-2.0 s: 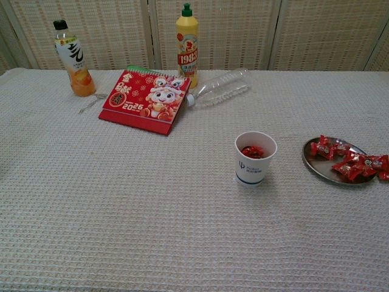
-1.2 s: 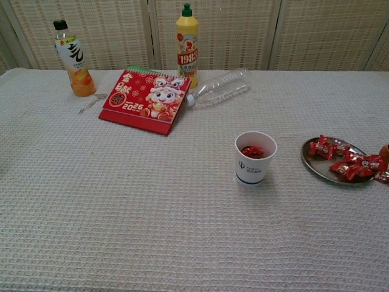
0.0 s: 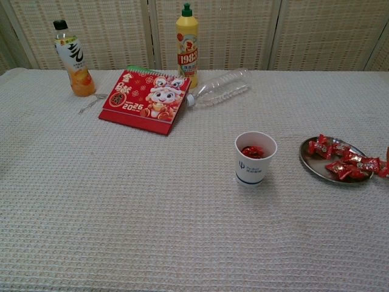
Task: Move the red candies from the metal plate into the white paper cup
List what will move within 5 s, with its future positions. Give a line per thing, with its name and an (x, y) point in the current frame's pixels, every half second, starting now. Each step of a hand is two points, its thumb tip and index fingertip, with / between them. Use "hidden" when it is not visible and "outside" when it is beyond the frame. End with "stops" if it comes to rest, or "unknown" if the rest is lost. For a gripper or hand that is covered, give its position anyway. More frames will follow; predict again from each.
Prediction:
red wrapped candy: (387, 168) (363, 150) (281, 134) (249, 139) stops
red wrapped candy: (369, 164) (378, 167) (380, 167) (380, 167) (380, 167) (380, 167) (380, 167) (381, 168) (383, 169) hidden (334, 120)
robot hand with orange fingertips: (388, 176)/(388, 162) (367, 159)/(361, 144) (284, 141)/(279, 127) (258, 142)/(246, 132) (306, 139)/(283, 109) (388, 159)/(371, 131) (388, 171)/(375, 155) (386, 175)/(371, 161) (382, 176)/(374, 165) (388, 151)/(388, 142) (331, 125)/(328, 116)

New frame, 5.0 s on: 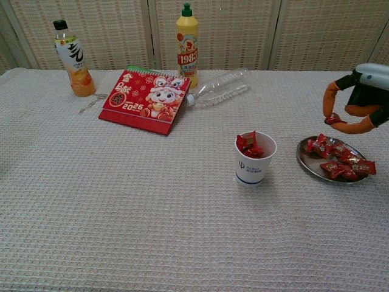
red wrapped candy: (334, 120) (260, 139) (261, 151) stops
red wrapped candy: (332, 169) (332, 169) (332, 169) (332, 169) (332, 169) (329, 171) (325, 172) (328, 173) (323, 154) (284, 131) (259, 141)
robot hand with orange fingertips: (331, 125)/(328, 116) (257, 144)/(252, 135) (263, 146)/(248, 129) (296, 134)/(280, 116) (342, 169)/(325, 154) (340, 176)/(326, 162) (332, 177)/(317, 165) (331, 177)/(322, 168) (327, 160)/(318, 149) (288, 136)/(280, 125) (262, 145)/(255, 133)

